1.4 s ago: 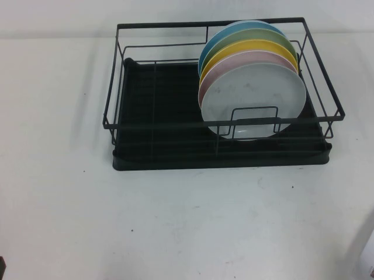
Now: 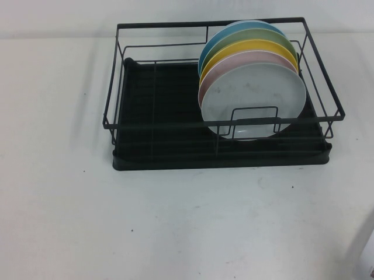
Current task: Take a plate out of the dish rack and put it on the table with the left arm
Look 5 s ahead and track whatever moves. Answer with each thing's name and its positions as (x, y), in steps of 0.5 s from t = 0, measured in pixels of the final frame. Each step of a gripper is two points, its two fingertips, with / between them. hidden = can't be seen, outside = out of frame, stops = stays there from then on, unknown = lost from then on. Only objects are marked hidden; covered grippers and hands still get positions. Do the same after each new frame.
grey plate: (254, 102) (254, 102) (254, 102) (254, 102) (254, 102) (254, 102) (255, 88) (238, 99) (215, 137) (187, 225) (185, 219)
robot's left gripper: outside (5, 159)/(5, 159) (143, 65)/(143, 65) (205, 70)/(212, 86) (230, 62)/(238, 82) (234, 68)/(242, 86) (237, 75)/(239, 79) (213, 7)/(217, 11) (184, 138)/(187, 138) (156, 217)/(159, 217) (147, 212)/(157, 213)

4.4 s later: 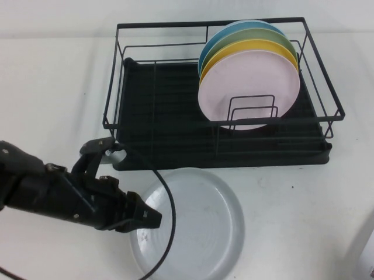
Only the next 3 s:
grey plate: (187, 226) (186, 220) (179, 217) stops
robot's left gripper: (157, 220)/(161, 221) (152, 216)/(160, 216) (135, 206)/(152, 210) (112, 155)/(120, 161) (98, 202)/(98, 202) (57, 227)/(58, 227) outside

